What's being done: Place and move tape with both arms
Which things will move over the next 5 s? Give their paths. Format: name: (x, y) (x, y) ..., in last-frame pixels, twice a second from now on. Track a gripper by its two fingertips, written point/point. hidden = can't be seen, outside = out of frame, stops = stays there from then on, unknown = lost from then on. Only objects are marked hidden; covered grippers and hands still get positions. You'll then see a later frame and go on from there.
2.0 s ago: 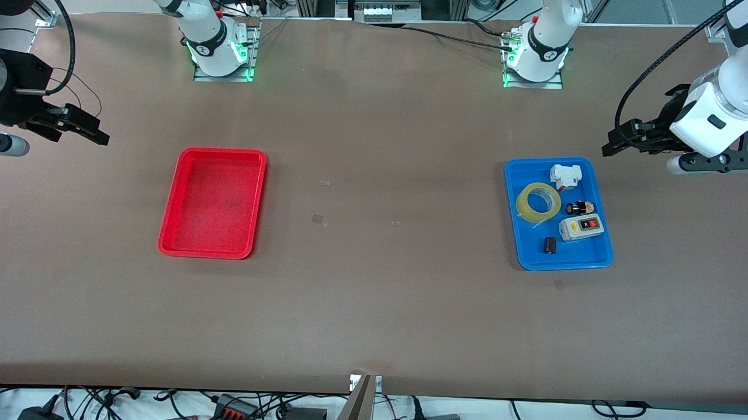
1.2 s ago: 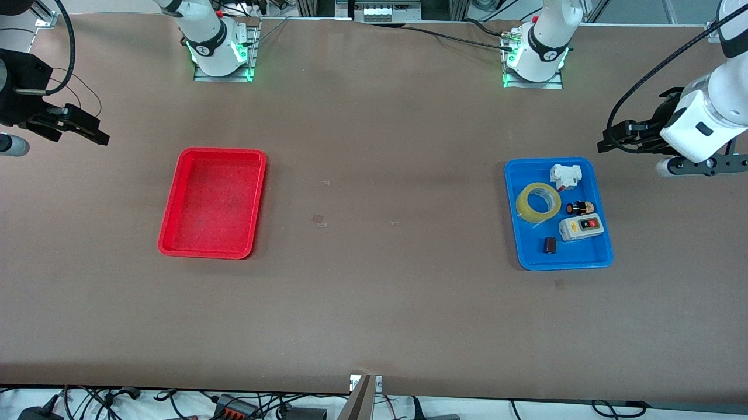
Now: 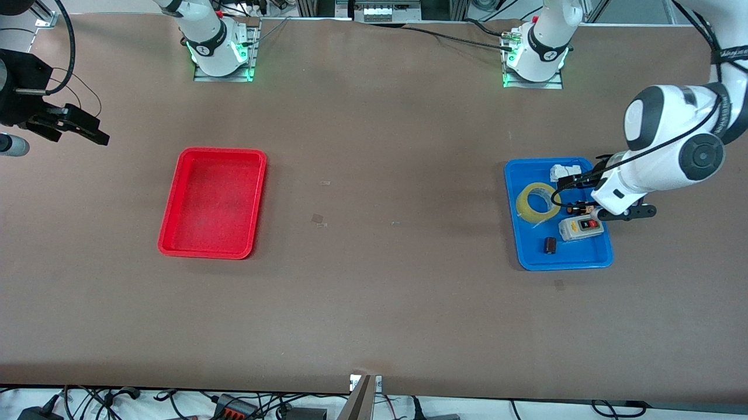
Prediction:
yellow tape roll: (538, 202) (538, 202) (538, 202) (538, 202) (538, 200) (539, 197) (554, 199) (544, 203) (503, 200) (445, 189) (392, 190)
robot's left gripper: (562, 185)/(596, 182) (547, 194)/(577, 190) (539, 193)/(568, 190) (536, 196)/(565, 192) (540, 196)/(555, 194) (547, 196)/(555, 195) (566, 194)/(574, 193) (565, 203)/(573, 202) (515, 198)/(524, 196) (457, 185)/(465, 182) (406, 185)/(413, 183)

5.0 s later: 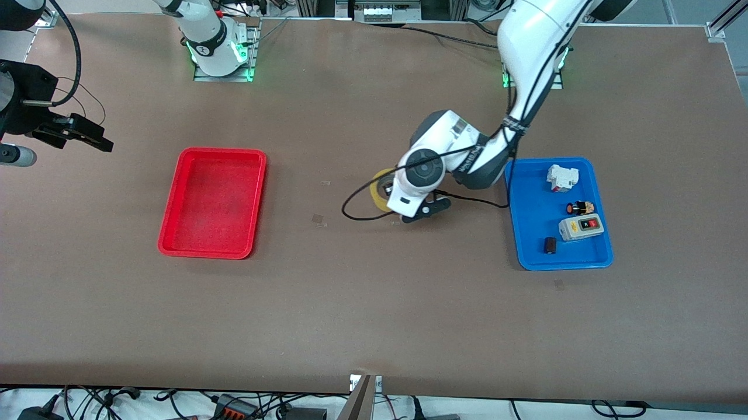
yellow tape roll: (390, 190) (362, 192) (353, 196) stops
robot's left gripper: (404, 186)/(411, 183) (372, 188)/(379, 184) (362, 192)/(372, 186) (359, 201)/(386, 187) (418, 207)/(448, 188) (502, 190)/(540, 174) (570, 166)/(614, 159) (608, 146)/(652, 144) (596, 150)/(640, 149) stops
robot's right gripper: (58, 141)/(103, 146) (58, 142)/(103, 147) (59, 143)/(105, 148) (69, 147)/(114, 151) (145, 164)/(188, 162) (226, 181)/(262, 179) (279, 184)/(312, 183) (306, 198)/(336, 198) (312, 203)/(342, 203) (318, 200)/(347, 199) (321, 200)/(344, 200)

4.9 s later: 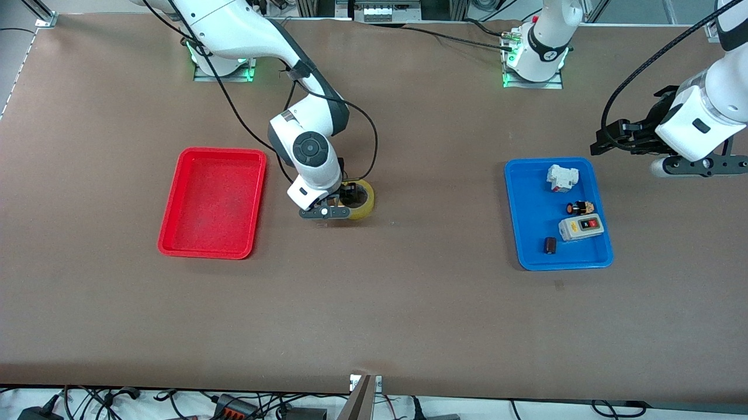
yellow tape roll: (354, 198) (351, 201) (300, 198) (232, 190) (214, 193) stops
robot's right gripper: (319, 200)/(346, 199) (331, 201)/(337, 201) (277, 198)/(284, 198) (194, 189)/(200, 188) (195, 193)/(201, 193) (197, 197)/(202, 196) (173, 199)/(202, 199) (125, 193)/(160, 193) (86, 156)/(128, 155) (60, 130)/(106, 133) (57, 120)/(103, 123)

